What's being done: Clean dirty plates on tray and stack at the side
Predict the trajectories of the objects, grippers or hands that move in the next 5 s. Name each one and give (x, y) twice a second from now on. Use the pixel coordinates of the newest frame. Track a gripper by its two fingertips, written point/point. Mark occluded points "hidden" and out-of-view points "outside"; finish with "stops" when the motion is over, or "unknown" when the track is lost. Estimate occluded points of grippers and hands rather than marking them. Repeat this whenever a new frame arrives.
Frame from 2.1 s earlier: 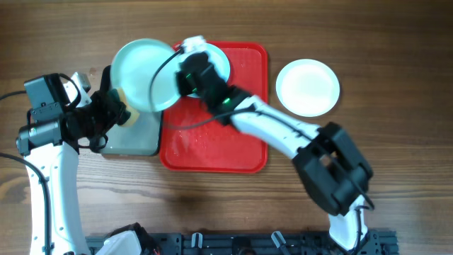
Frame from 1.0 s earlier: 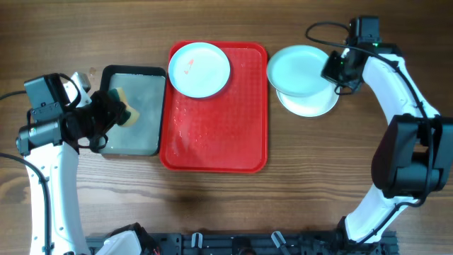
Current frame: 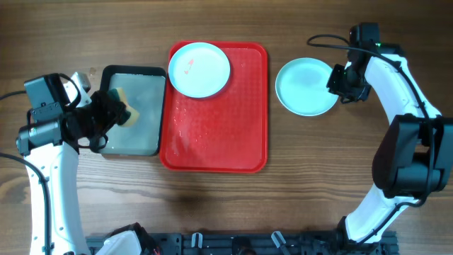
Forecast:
light blue plate: (200, 69) (200, 69) (200, 69) (200, 69) (200, 69) (200, 69) (200, 69) (200, 69) (200, 69) (201, 72) (206, 83)
robot's right gripper: (332, 91)/(344, 96) (319, 105)/(319, 105) (290, 136)/(290, 136) (277, 148)/(277, 148) (269, 153)/(270, 153) (269, 153)/(269, 153) (262, 109)/(273, 109) (225, 62)/(239, 61) (222, 58)/(233, 59) (228, 68)/(230, 68) (235, 77)/(235, 77)

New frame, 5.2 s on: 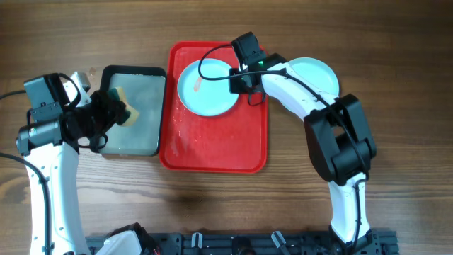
light blue plate: (208, 87) (214, 111) (216, 117) (216, 117) (216, 117) (216, 117) (216, 117) (216, 117) (214, 117) (211, 117) (210, 118)
yellow and green sponge: (125, 107) (131, 107) (151, 107) (182, 103) (196, 103) (197, 103) (196, 105) (196, 106) (195, 107) (192, 108) (190, 110)
robot's left gripper: (123, 105)/(123, 105) (129, 105)/(129, 105) (150, 108)/(150, 108) (186, 101)/(186, 101) (198, 101)/(199, 101) (199, 101)/(199, 101) (197, 103)/(197, 103) (198, 104)/(198, 104) (198, 105)/(198, 105) (196, 105)/(196, 105) (190, 109)/(190, 109)
robot's right gripper: (240, 87)/(240, 87) (245, 107)/(245, 106) (233, 99)/(251, 94) (247, 95)/(264, 95) (245, 109)/(252, 109) (242, 108)/(250, 109) (245, 114)/(249, 114) (245, 114)/(249, 115) (245, 117)/(245, 117) (241, 118)/(241, 118) (240, 118)/(240, 118)

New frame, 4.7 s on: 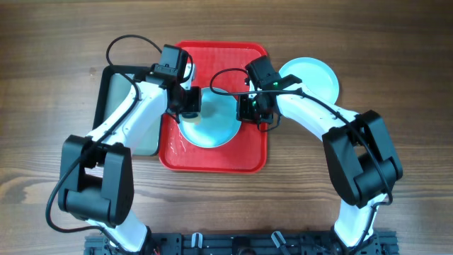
yellow and green sponge: (191, 108) (190, 111) (190, 112) (190, 112) (190, 112) (191, 112) (193, 111) (194, 111) (170, 107) (146, 104) (122, 100)
robot's left gripper: (194, 106)/(194, 106) (190, 108)/(190, 108) (191, 111)/(191, 110) (192, 110)/(192, 110) (192, 111)/(192, 111) (192, 113)/(192, 113) (194, 111)/(194, 111) (197, 111)/(197, 111) (217, 115)/(217, 115) (199, 93)/(199, 93) (120, 97)/(120, 97)
robot's right gripper: (240, 118)/(240, 118) (240, 118)/(240, 118) (239, 116)/(243, 116) (239, 118)/(239, 118) (239, 118)/(239, 118) (239, 118)/(239, 118) (239, 118)/(239, 118) (239, 118)/(239, 118) (239, 118)/(239, 118) (234, 119)/(235, 119) (227, 118)/(235, 119)

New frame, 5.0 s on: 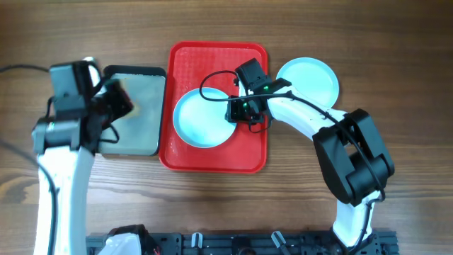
light blue plate: (205, 118) (199, 99) (193, 81) (159, 73) (124, 78) (117, 72) (120, 68) (133, 80) (194, 63) (267, 56) (297, 69)
yellow and green sponge: (122, 100) (115, 101) (108, 103) (105, 104) (105, 104) (105, 104) (105, 104) (105, 105) (112, 102) (129, 101) (137, 106)
robot's left gripper: (120, 97)/(120, 97) (103, 102)/(103, 102) (104, 105)/(104, 105) (103, 105)/(105, 104) (104, 105)/(104, 105) (104, 105)/(104, 105) (104, 105)/(104, 105) (105, 105)/(105, 105) (110, 103)/(110, 103) (129, 99)/(129, 99) (141, 108)/(141, 108)
robot's right gripper: (227, 118)/(235, 119) (232, 120)/(232, 120) (235, 89)/(235, 89) (194, 70)/(195, 69) (152, 76)/(153, 76) (145, 52)/(145, 52) (146, 53)/(146, 53) (164, 72)/(165, 72) (230, 58)/(230, 58) (302, 59)/(303, 59) (337, 81)/(337, 81)

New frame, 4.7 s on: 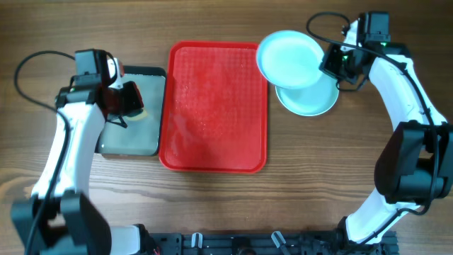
light blue plate: (291, 59) (301, 75) (307, 86) stops
robot's left gripper: (135, 102)/(135, 102) (142, 108)/(142, 108) (141, 102)/(141, 102) (140, 102)/(141, 102) (138, 101)/(139, 100) (138, 102)/(138, 102) (140, 104)/(140, 103) (135, 107)/(147, 105) (118, 89)/(150, 84) (112, 79)/(146, 75) (112, 79)/(146, 75)
robot's right gripper: (322, 68)/(322, 68) (339, 86)/(339, 86) (341, 85)/(343, 85) (338, 87)/(346, 90) (323, 82)/(353, 93) (323, 72)/(353, 83) stops

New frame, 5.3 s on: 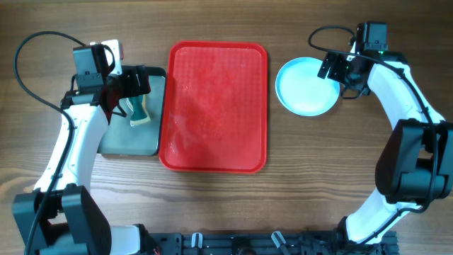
robot's right gripper: (323, 71)/(353, 83) (312, 60)/(345, 69) (322, 33)/(365, 37) (361, 85)/(414, 83) (354, 117)/(398, 116) (328, 128)/(367, 127) (324, 131)/(364, 127) stops

